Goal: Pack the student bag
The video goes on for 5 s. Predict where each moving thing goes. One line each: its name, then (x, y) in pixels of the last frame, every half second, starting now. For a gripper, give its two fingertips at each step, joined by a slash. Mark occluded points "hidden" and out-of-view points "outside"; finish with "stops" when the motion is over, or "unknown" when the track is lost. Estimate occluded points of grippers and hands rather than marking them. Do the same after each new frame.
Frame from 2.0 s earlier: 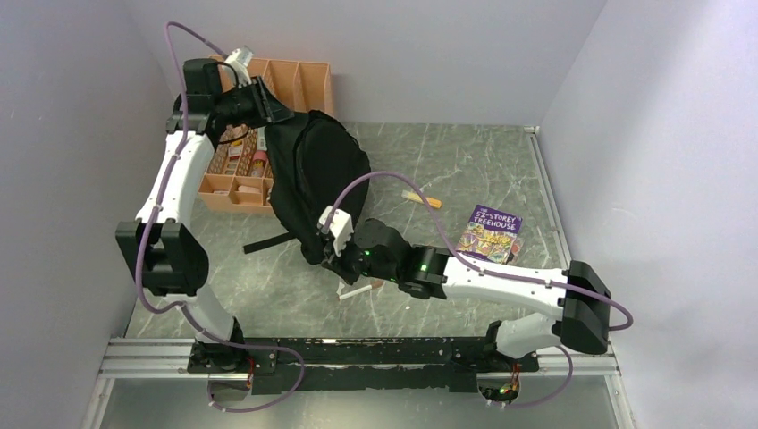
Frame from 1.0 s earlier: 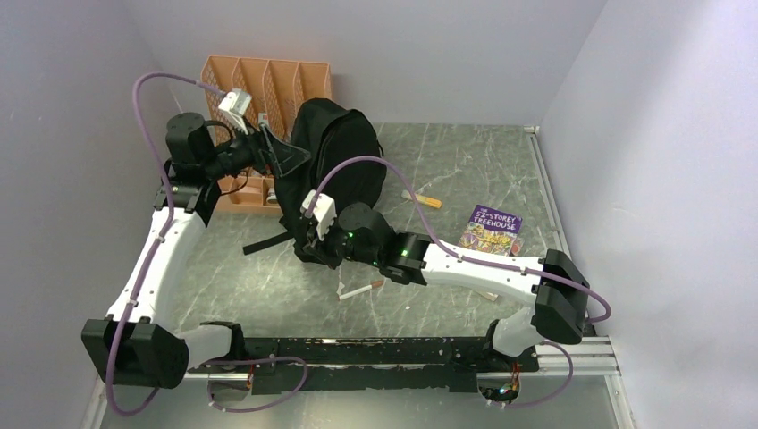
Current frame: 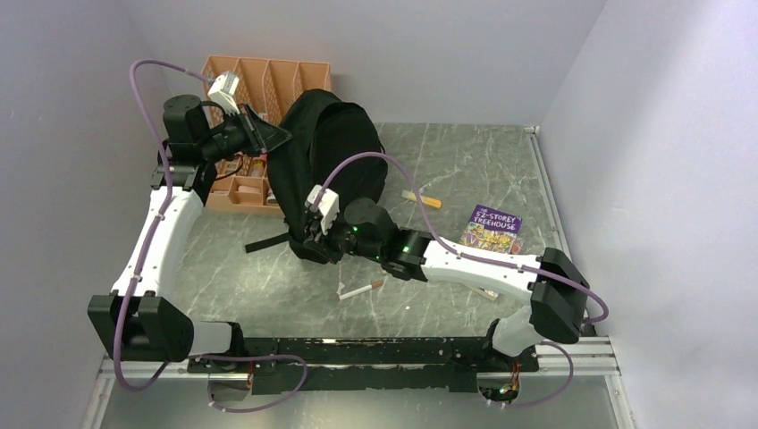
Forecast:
black backpack: (326, 169) (321, 168) (316, 165) (315, 165) (315, 165) (318, 162) (323, 156) (323, 174) (334, 176) (345, 178) (351, 179)
robot's left gripper: (289, 134)/(289, 134) (283, 131)/(283, 131) (275, 122)/(275, 122) (280, 128)/(280, 128) (282, 129)/(282, 129) (281, 125)/(281, 125) (262, 120)/(262, 120) (251, 143)/(251, 143) (288, 145)/(288, 145) (302, 147)/(302, 147) (306, 147)/(306, 147)
robot's right gripper: (305, 245)/(305, 245) (305, 252)/(305, 252) (314, 244)/(335, 223) (302, 151)/(340, 143) (311, 150)/(328, 146) (347, 147)/(347, 147) (388, 148)/(388, 148) (388, 208)/(388, 208) (394, 179)/(405, 179) (392, 134)/(427, 129) (377, 143)/(402, 128)

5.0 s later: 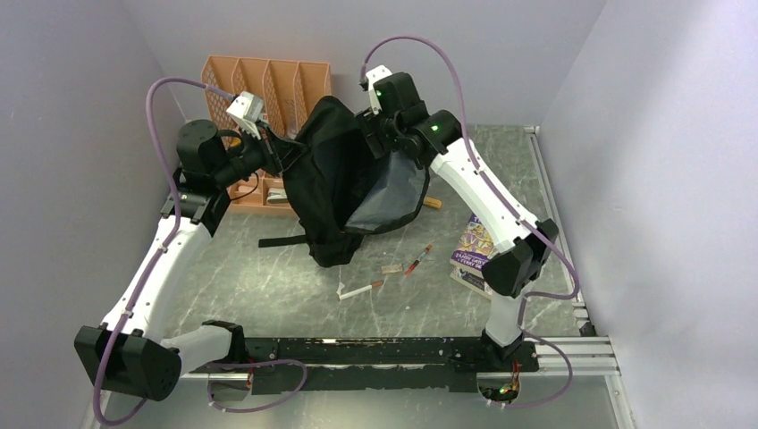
black backpack: (351, 179) (352, 179) (351, 178) (351, 179) (344, 182) (335, 190) (340, 191) (343, 190) (342, 189) (338, 188) (368, 163)
robot's left gripper: (306, 147)/(306, 147) (307, 148)/(307, 148) (307, 148)/(307, 148) (306, 150)/(306, 150) (293, 152)/(293, 152) (270, 178)/(271, 178) (270, 180)/(271, 180) (277, 175)/(278, 175) (280, 172)/(282, 172) (286, 170)/(288, 170) (297, 141)/(297, 141)
robot's right gripper: (377, 142)/(402, 128) (388, 145)/(404, 131) (397, 138)/(397, 138) (411, 136)/(411, 136) (384, 142)/(384, 142) (367, 157)/(370, 159) (376, 149)/(392, 151) (385, 147)/(415, 147) (374, 162)/(408, 159) (368, 176)/(388, 173) (385, 147)/(385, 147)

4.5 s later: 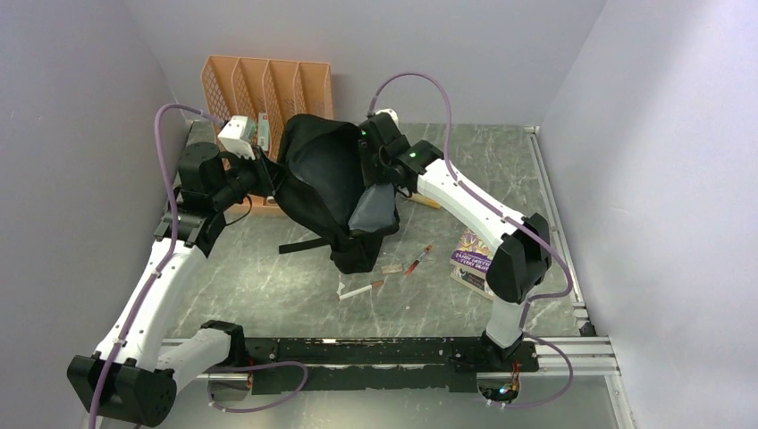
black backpack: (338, 188) (370, 161) (403, 134) (435, 107) (425, 134) (418, 150) (411, 164) (409, 169) stops
orange highlighter: (422, 199) (422, 199) (422, 199) (422, 199) (422, 199) (421, 206) (420, 217) (420, 224) stops
robot's left gripper: (287, 169)/(288, 169) (298, 135)/(298, 135) (325, 85)/(325, 85) (392, 98)/(392, 98) (375, 152)/(375, 152) (364, 161)/(364, 161) (354, 188)/(354, 188) (351, 191)/(357, 192) (336, 179)/(354, 179) (317, 186)/(332, 184) (303, 186)/(318, 183)
robot's right gripper: (369, 176)/(385, 173) (387, 140)/(387, 140) (422, 69)/(422, 69) (454, 70)/(454, 70) (437, 101)/(437, 101) (415, 118)/(415, 118) (405, 136)/(407, 135) (404, 135)/(418, 130) (428, 123)/(453, 124) (380, 155)/(405, 151) (346, 167)/(368, 154)

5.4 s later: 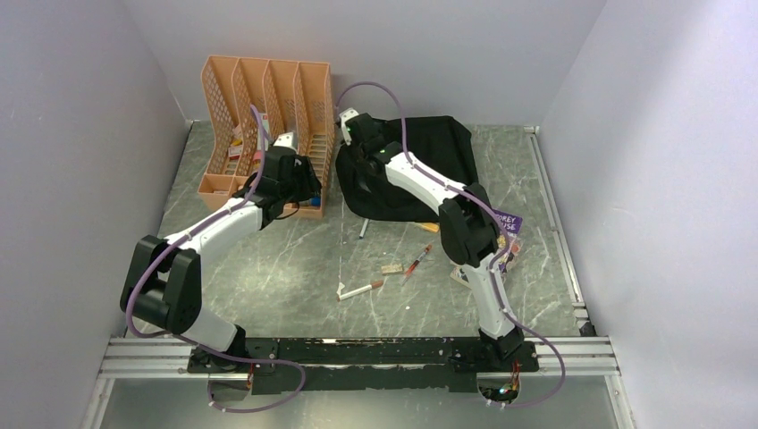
robot's left gripper: (306, 188)/(320, 185) (323, 154)/(339, 152) (349, 133)/(366, 142) (380, 137)/(393, 149) (394, 153)/(406, 165) (412, 176)/(423, 188) (406, 185)/(420, 198) (410, 196)/(429, 204) (443, 235)/(462, 241) (451, 245)/(469, 249) (459, 252)/(474, 255)
robot's right gripper: (360, 162)/(365, 159) (401, 133)/(401, 133) (418, 132)/(418, 132) (444, 154)/(446, 155) (443, 164)/(459, 170) (450, 146)/(467, 153) (477, 169)/(497, 185) (489, 224)/(511, 246) (502, 239)/(522, 261) (505, 245)/(515, 259) (502, 239)/(507, 246)

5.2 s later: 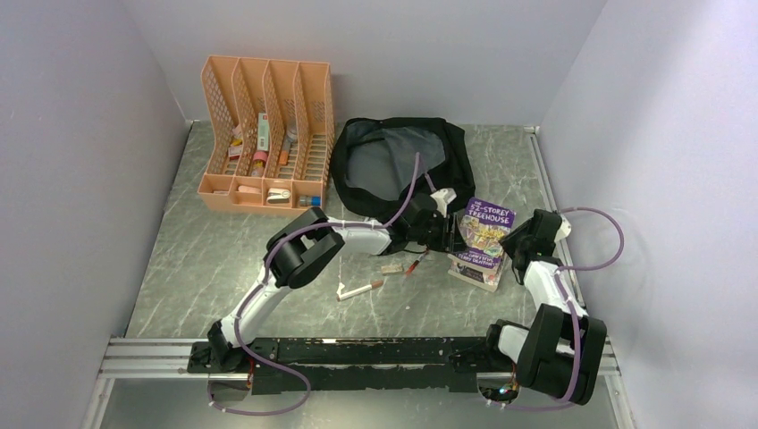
purple Treehouse book: (482, 233) (462, 212) (443, 191) (396, 194) (375, 217) (377, 226) (379, 220) (380, 210) (379, 207) (378, 209) (365, 205)
robot's left gripper: (460, 250)/(469, 252) (464, 241)/(468, 243) (443, 215)/(448, 218) (363, 193)/(368, 197) (338, 218)/(341, 225) (348, 228)/(351, 235) (342, 204)/(353, 230) (329, 200)/(343, 240) (361, 209)/(365, 230) (363, 217)/(364, 225) (344, 203)/(348, 209)
robot's right gripper: (502, 239)/(507, 245) (500, 229)/(516, 248) (500, 175)/(518, 193) (440, 166)/(455, 162) (406, 195)/(411, 166) (389, 225)/(383, 203) (387, 218)/(385, 212) (394, 205)/(393, 198) (390, 198)/(388, 193) (393, 202)/(390, 197) (399, 171)/(408, 147)

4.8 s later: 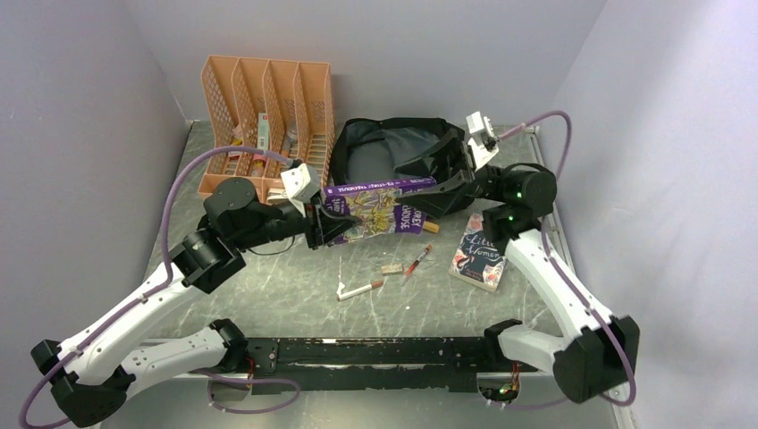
purple Treehouse book: (378, 211) (339, 193) (321, 203) (319, 207) (320, 209) (321, 208) (330, 199) (353, 174) (375, 161) (390, 162) (403, 159)
robot's left gripper: (356, 210)/(359, 217) (322, 200)/(328, 203) (307, 211)/(314, 213) (306, 213)/(312, 215) (306, 214)/(312, 216) (306, 215)/(312, 217) (316, 206)/(322, 207) (337, 166)/(343, 166) (368, 162)/(373, 160) (388, 169)/(392, 166) (412, 162)/(414, 160)
robot's right gripper: (397, 194)/(394, 168) (403, 140)/(423, 134) (373, 154)/(399, 147) (381, 165)/(406, 152) (393, 167)/(415, 153) (405, 165)/(413, 160) (414, 151)/(414, 151) (421, 148)/(421, 148) (417, 146)/(417, 146) (410, 140)/(410, 140) (403, 140)/(403, 140)

